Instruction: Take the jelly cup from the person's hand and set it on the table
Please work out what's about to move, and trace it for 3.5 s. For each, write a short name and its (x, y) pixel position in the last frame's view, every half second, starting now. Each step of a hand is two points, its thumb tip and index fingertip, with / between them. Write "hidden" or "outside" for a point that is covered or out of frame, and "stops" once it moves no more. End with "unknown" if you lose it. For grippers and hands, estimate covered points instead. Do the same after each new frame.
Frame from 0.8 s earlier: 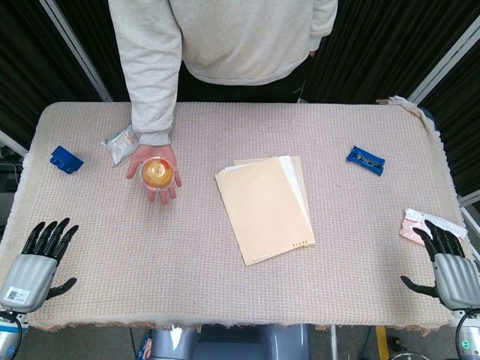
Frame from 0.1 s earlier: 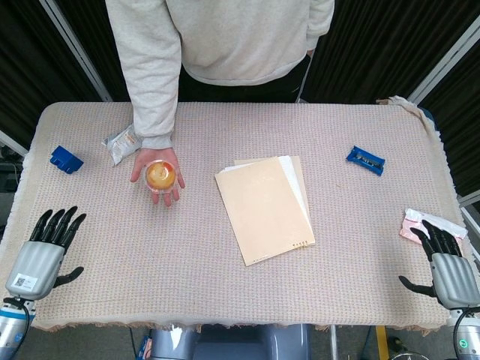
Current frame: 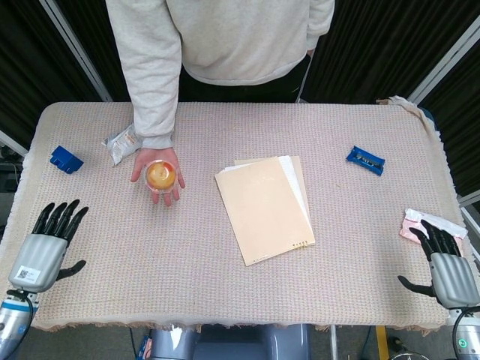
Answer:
orange jelly cup: (161, 175) (161, 174) (161, 174) (161, 173) (166, 177) (168, 212) (160, 249) (161, 254)
left robot hand: (85, 261)/(88, 208) (115, 210)/(121, 160) (147, 194)/(151, 153) (166, 185)/(168, 150) (169, 191)/(173, 158) (168, 226)/(175, 195) (156, 261)/(167, 232) (145, 265)/(157, 224)
right robot hand: (398, 277)/(409, 228) (398, 277)/(409, 229) (401, 278)/(413, 229) (403, 278)/(415, 229) (405, 279)/(417, 230) (407, 279)/(421, 230) stops
person's hand: (132, 181)/(155, 203) (133, 179)/(155, 202) (133, 179)/(156, 202) (134, 178)/(156, 201) (136, 176)/(158, 199) (137, 174)/(159, 197) (137, 174)/(160, 195) (136, 171)/(159, 193)

